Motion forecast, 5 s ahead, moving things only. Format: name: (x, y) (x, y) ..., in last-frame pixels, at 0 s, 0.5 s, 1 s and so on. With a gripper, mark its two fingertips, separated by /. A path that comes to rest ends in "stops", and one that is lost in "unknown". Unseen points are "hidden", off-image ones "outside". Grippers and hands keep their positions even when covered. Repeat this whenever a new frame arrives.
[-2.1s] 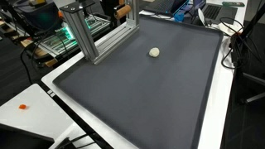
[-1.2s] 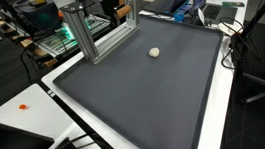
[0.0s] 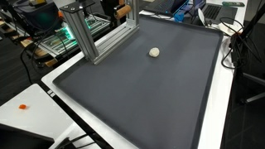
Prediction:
wooden dough roller: (122, 9) (122, 9) (122, 9) (123, 9) (123, 9) (127, 8) (136, 6) (150, 11) (157, 18) (157, 21) (156, 30)
black robot gripper: outside outside outside outside outside outside outside outside outside (154, 4)/(158, 1) (152, 13)/(158, 9)

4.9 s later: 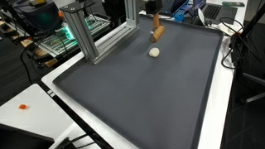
wooden dough roller: (157, 29) (155, 35) (155, 39) (156, 43) (158, 46) (160, 48) (157, 46) (154, 46) (148, 46) (151, 46) (156, 44)
black robot gripper: (153, 12)/(158, 8) (150, 19)/(156, 14) (151, 24)/(157, 19) (152, 28)/(158, 22) (154, 31)/(159, 26) (156, 33)/(162, 27) (154, 31)/(159, 25) (149, 32)/(156, 26) (144, 32)/(150, 26) (147, 32)/(153, 26) (152, 30)/(158, 24)

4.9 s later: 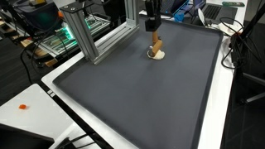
wooden dough roller: (155, 44) (156, 45) (159, 46) (162, 48) (160, 48) (163, 47) (165, 44) (157, 36) (143, 24) (131, 14) (132, 8)
black robot gripper: (152, 30)/(157, 24) (153, 31)/(159, 25) (155, 32)/(161, 26) (157, 33)/(163, 28) (150, 35)/(156, 28) (152, 35)/(158, 28) (153, 32)/(159, 26) (147, 21)/(153, 15) (137, 7)/(143, 2) outside outside

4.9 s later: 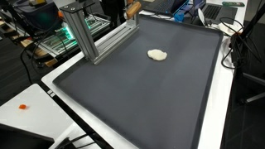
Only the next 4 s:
wooden dough roller: (132, 8) (130, 6) (129, 7) (129, 7) (129, 8) (127, 8) (124, 9) stops

